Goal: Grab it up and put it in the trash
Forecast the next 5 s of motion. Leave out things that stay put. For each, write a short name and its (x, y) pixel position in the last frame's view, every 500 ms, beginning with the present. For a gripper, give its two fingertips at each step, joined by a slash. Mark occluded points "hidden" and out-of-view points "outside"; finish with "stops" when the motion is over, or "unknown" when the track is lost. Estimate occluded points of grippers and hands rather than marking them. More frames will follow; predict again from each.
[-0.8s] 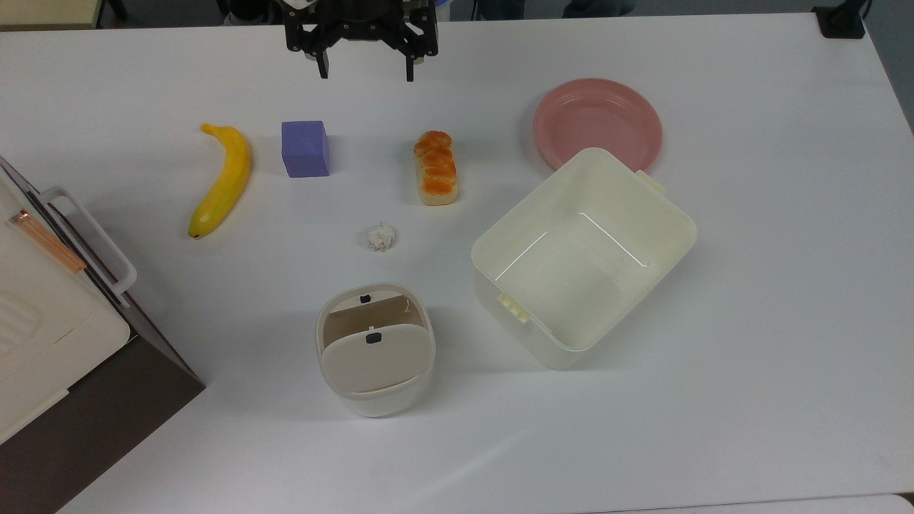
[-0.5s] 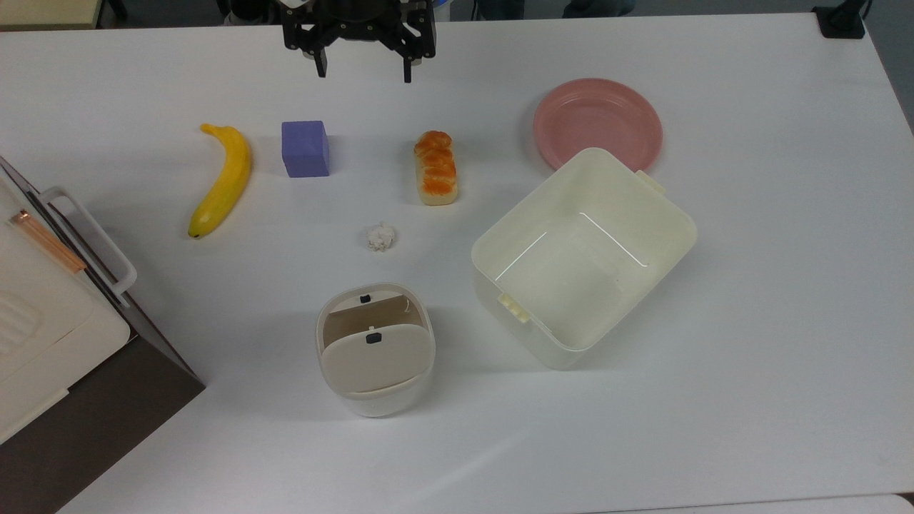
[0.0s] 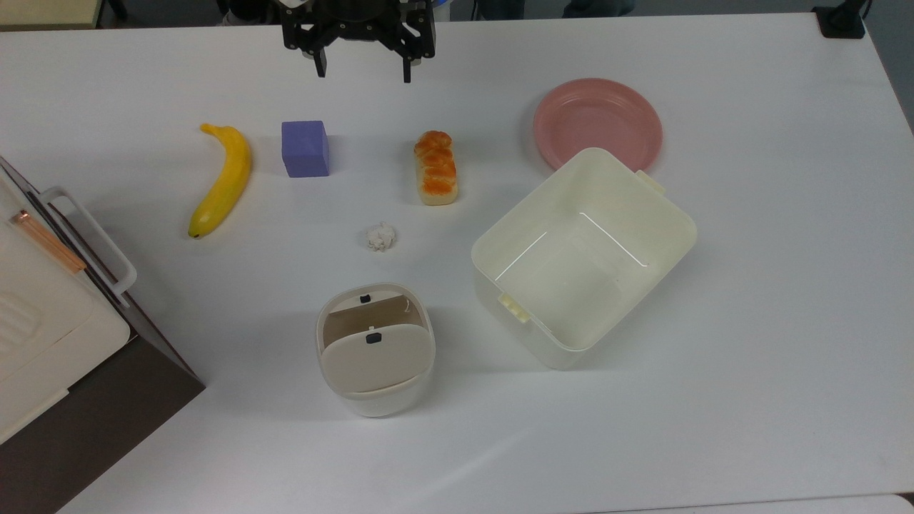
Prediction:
crumpled white paper ball: (380, 237) (380, 237) (380, 237) (380, 237) (380, 237) (380, 237) (380, 237) (380, 237) (380, 237) (379, 239) (367, 255)
gripper: (325, 72)/(403, 76) (325, 72)/(403, 77) (326, 72)/(403, 77) (326, 72)/(403, 77) (325, 72)/(403, 77) (326, 76)/(403, 81) (320, 136)/(391, 138) (329, 195)/(390, 194) (355, 230)/(407, 227) (373, 247)/(391, 245) (362, 269)/(377, 268)

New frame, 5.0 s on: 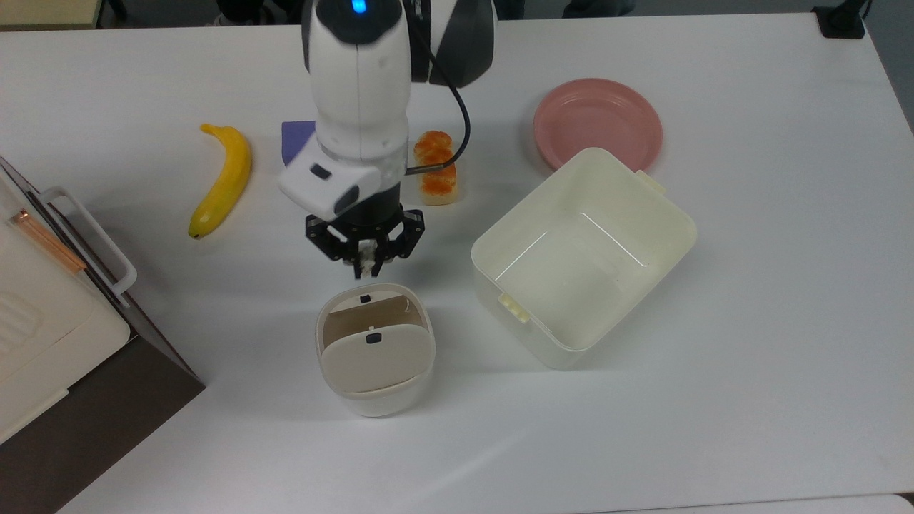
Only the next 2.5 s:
crumpled white paper ball: (367, 256) (348, 290) hidden hidden hidden hidden
gripper: (361, 270)/(376, 269) (337, 314)/(353, 314) (317, 309)/(383, 317) (319, 281)/(395, 293) (343, 122)/(417, 134) (350, 92)/(426, 97)

